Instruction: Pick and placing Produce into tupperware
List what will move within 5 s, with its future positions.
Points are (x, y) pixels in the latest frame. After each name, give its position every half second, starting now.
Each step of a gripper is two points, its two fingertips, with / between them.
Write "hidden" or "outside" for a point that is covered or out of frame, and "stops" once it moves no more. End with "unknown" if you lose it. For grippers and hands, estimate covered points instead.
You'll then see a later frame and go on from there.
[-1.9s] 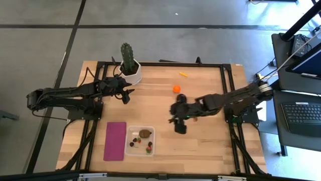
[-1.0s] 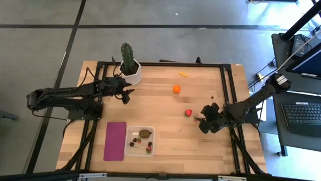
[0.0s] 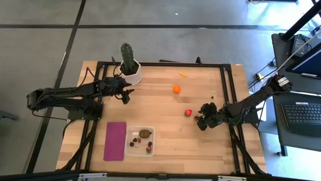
small dark red strawberry: (196, 119) (196, 119) (196, 118) (194, 119) (188, 120) (165, 127) (144, 137) (141, 142) (141, 144) stops
robot's right gripper: (195, 117)/(198, 112) (195, 117)/(197, 113) (195, 116)/(196, 114) (195, 115)/(195, 115) (189, 118)/(189, 118) (169, 117)/(169, 117) (146, 135)/(146, 135) (146, 142)/(146, 142) (144, 144)/(144, 140) (158, 131)/(155, 121) (176, 120)/(171, 112)

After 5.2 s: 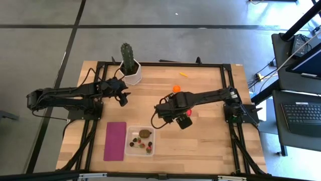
robot's right gripper: (179, 118)/(174, 109) (190, 117)/(184, 110) (189, 117)/(184, 110) (187, 115)/(183, 107) (192, 118)/(188, 110) (191, 118)/(187, 110) (190, 118)/(186, 110) (191, 118)/(186, 110) (189, 119)/(185, 110) (189, 120)/(185, 111) (191, 119)/(187, 112)

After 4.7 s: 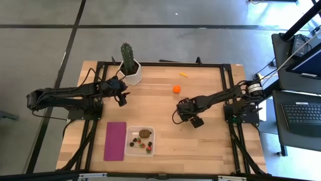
large bright red strawberry: hidden hidden hidden (147, 96) (137, 117) (140, 133) (142, 139) stops
robot's right gripper: (190, 120)/(186, 111) (190, 119)/(187, 113) (170, 111)/(170, 104) (143, 99)/(143, 91) (137, 122)/(137, 115) (141, 140)/(140, 133) (144, 143)/(143, 137) (145, 146)/(143, 137) (140, 132)/(139, 122) (153, 109)/(154, 99) (167, 95)/(169, 85)

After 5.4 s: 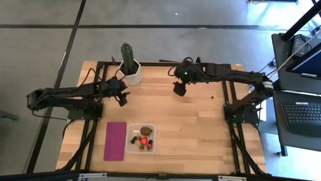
orange: hidden hidden hidden (177, 89) (177, 89) (177, 89) (177, 89) (173, 89) (156, 93) (148, 106) (144, 126)
robot's right gripper: (173, 84)/(177, 75) (178, 84)/(183, 78) (176, 84)/(182, 80) (173, 89)/(180, 84) (173, 90)/(180, 84) (172, 91)/(179, 84) (172, 92)/(179, 86) (173, 92)/(177, 88) (151, 97)/(153, 91) (145, 111)/(146, 101) (143, 134)/(142, 124)

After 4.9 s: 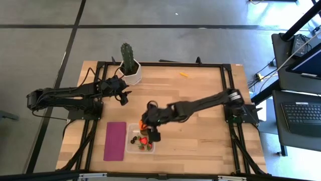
orange: (143, 124) (146, 135) (146, 136) stops
robot's right gripper: (142, 130)/(141, 121) (145, 139)/(144, 131) (145, 140)/(144, 130) (140, 137)/(139, 127) (149, 106)/(149, 95) (170, 80)/(173, 72) (180, 70)/(186, 65) (182, 75)/(187, 70) (182, 78)/(187, 74) (184, 76)/(185, 75) (178, 80)/(178, 80)

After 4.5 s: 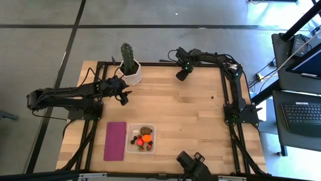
small yellow banana: hidden hidden (154, 82) (140, 109) (143, 124) (144, 132) (143, 133) (141, 133) (139, 134) stops
robot's right gripper: (184, 76)/(185, 75) (178, 80)/(178, 80) (153, 80)/(153, 80) (141, 114)/(141, 114) (145, 133)/(144, 133) (149, 134)/(149, 133) (148, 135)/(147, 132) (142, 133)/(141, 126) (149, 111)/(150, 101) (169, 100)/(172, 90) (181, 80)/(186, 72)

